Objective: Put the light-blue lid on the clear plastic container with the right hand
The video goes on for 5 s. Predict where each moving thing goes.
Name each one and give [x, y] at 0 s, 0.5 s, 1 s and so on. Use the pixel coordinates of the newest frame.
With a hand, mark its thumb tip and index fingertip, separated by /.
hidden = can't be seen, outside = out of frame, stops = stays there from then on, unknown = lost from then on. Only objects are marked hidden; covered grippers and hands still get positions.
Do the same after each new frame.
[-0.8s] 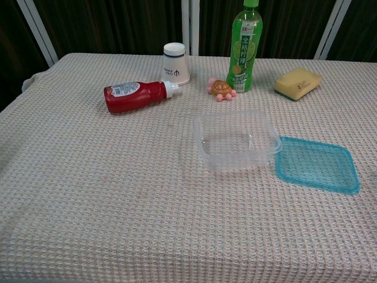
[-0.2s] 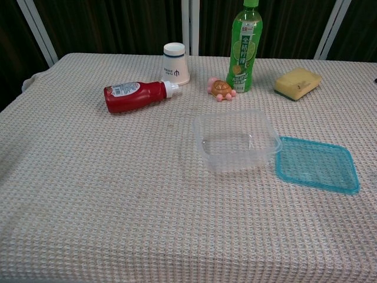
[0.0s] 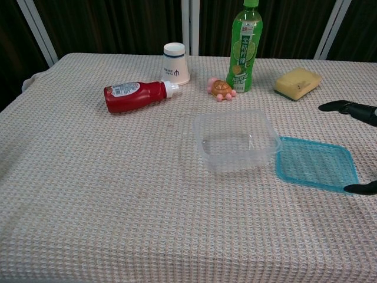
light-blue lid: [316, 164] [315, 155] [314, 150] [314, 150] [314, 150] [320, 144] [331, 116] [262, 123] [230, 131] [231, 133] [237, 131]
right robot hand: [344, 189]/[319, 108] [332, 171]/[309, 102] [320, 165]/[297, 105] [313, 173]/[288, 116] [311, 174]/[289, 117] [315, 168]/[295, 110] [330, 142]/[302, 80] [266, 150]/[226, 89] [233, 159]/[194, 99] [231, 161]/[197, 103] [237, 159]/[203, 101]

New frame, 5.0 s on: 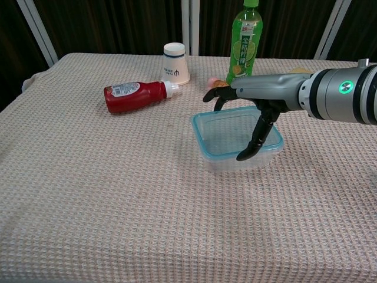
right robot hand: [237, 159]/[203, 101] [237, 160]/[204, 102] [238, 161]/[206, 104] [240, 162]/[208, 104] [253, 153]/[218, 92] [269, 142]/[232, 80] [271, 149]/[234, 89] [272, 153]/[235, 93] [284, 173]/[240, 106] [295, 192]/[245, 118] [293, 193]/[244, 121]

